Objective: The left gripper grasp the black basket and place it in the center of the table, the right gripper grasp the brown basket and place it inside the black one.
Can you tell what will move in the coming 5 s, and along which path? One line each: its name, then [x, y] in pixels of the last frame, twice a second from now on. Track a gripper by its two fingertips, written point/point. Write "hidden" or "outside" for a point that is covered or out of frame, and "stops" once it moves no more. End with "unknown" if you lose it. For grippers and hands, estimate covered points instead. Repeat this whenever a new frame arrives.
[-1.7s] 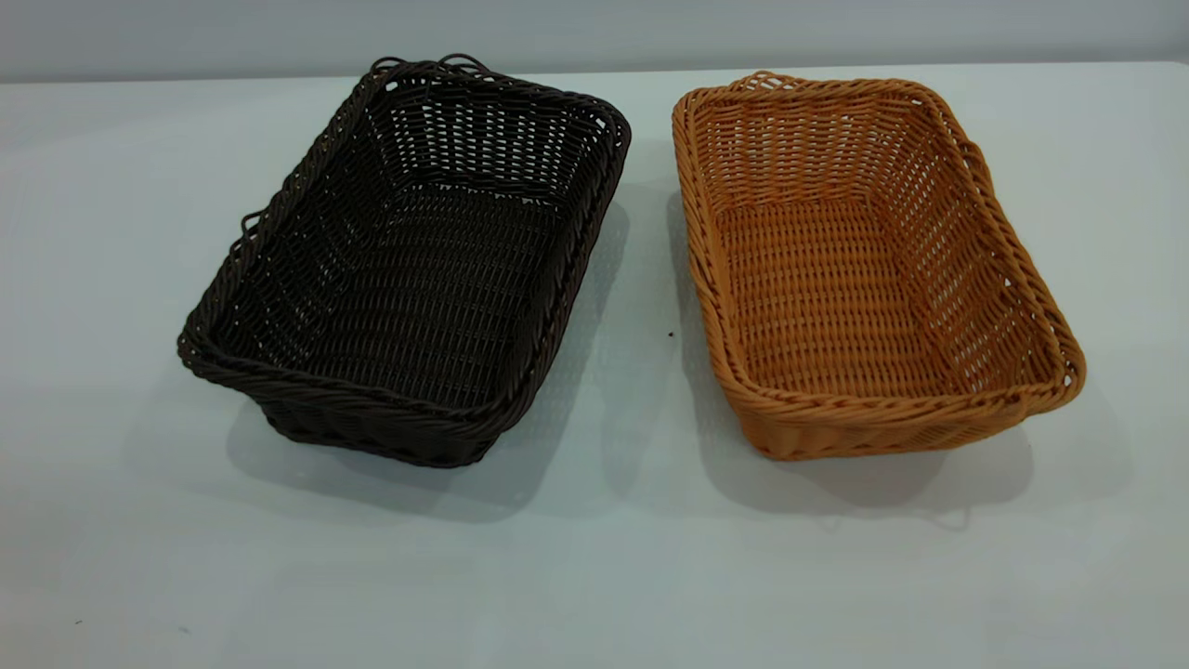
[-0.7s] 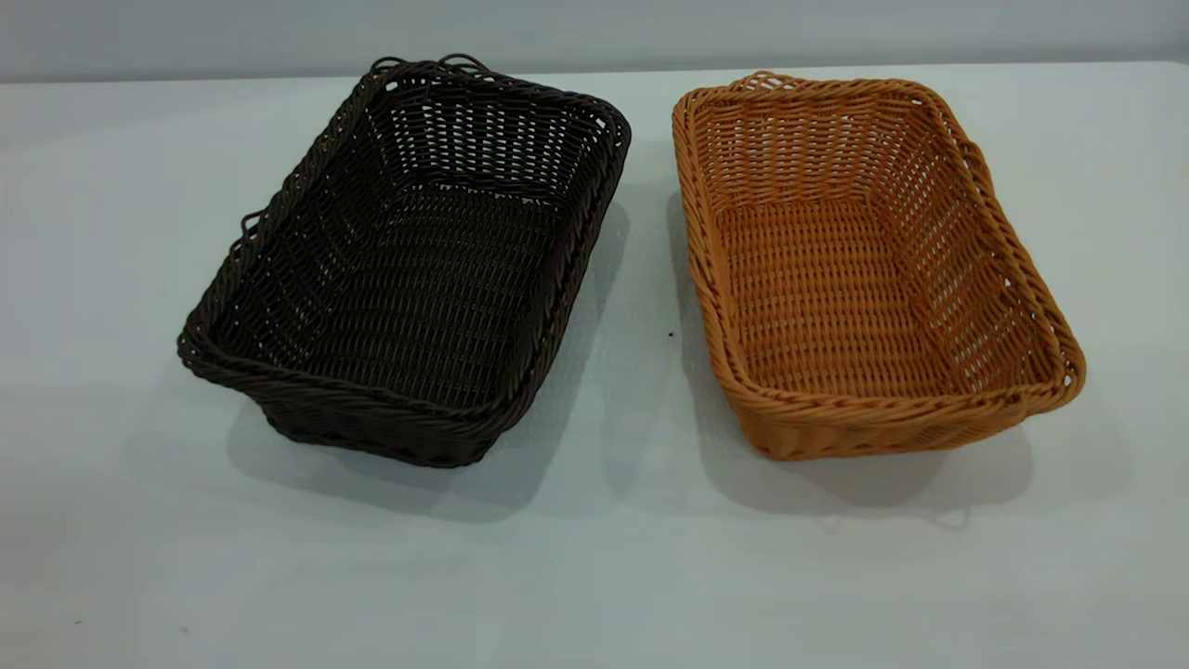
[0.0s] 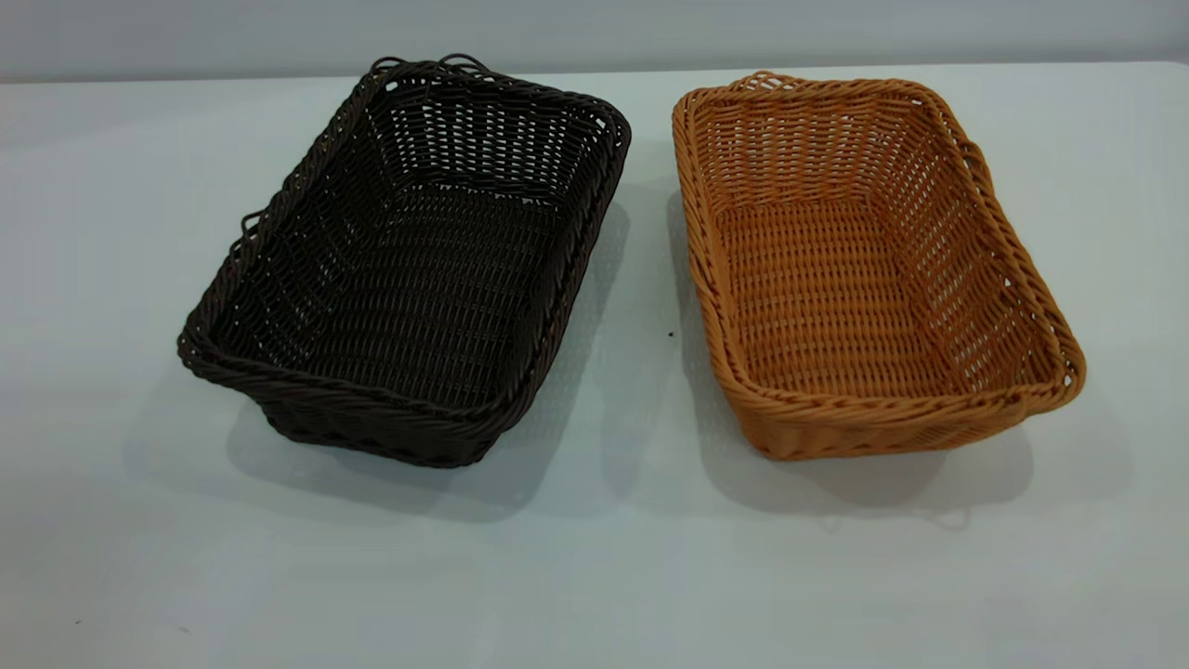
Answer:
black wicker basket: [412, 266] [412, 266] [412, 266] [412, 266] [412, 266] [412, 266] [406, 268] [387, 275] [417, 289] [494, 308] [518, 308]
brown wicker basket: [864, 268] [864, 268] [864, 268] [864, 268] [864, 268] [864, 268] [853, 258] [842, 192] [884, 74] [925, 0] [929, 0]
robot's left gripper: outside outside outside outside outside [184, 169]/[263, 175] [289, 273]/[333, 281] [269, 258]/[278, 262] [379, 205]/[381, 213] [494, 221]/[494, 230] [527, 191]/[532, 229]
robot's right gripper: outside outside [1039, 295]/[1137, 383] [776, 328]/[833, 429] [803, 383]/[845, 470] [810, 396]/[850, 481] [824, 413]/[848, 462] [891, 348]/[897, 359] [1017, 176]/[1022, 188] [1045, 3]/[1049, 16] [1046, 9]/[1051, 22]

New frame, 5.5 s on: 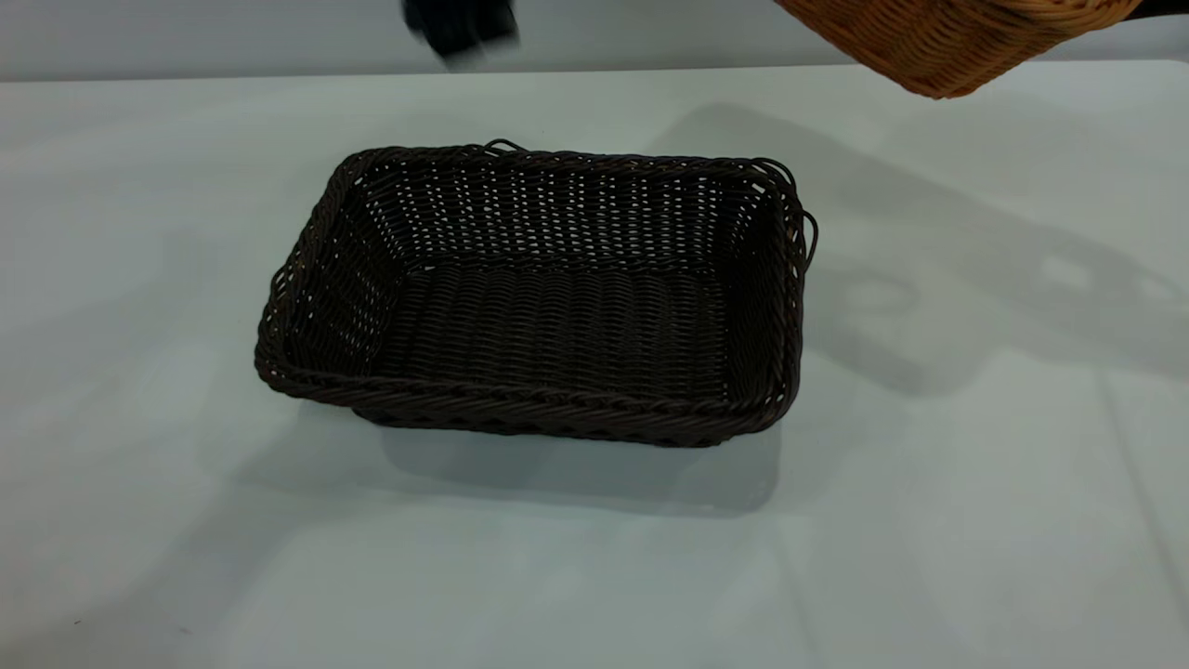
black wicker basket: [541, 295] [541, 295] [541, 295] [559, 301] [578, 306] stops
brown wicker basket: [929, 0] [777, 9] [539, 180] [560, 210] [582, 241] [591, 253] stops
robot's left gripper: outside/[510, 35] outside outside outside outside outside outside outside outside outside outside
robot's right gripper: [1049, 5]/[1054, 18] [934, 67]/[942, 78] [783, 243]/[793, 249] [755, 299]/[774, 308] [757, 267]/[827, 287] [816, 188]/[891, 201] outside outside outside outside outside

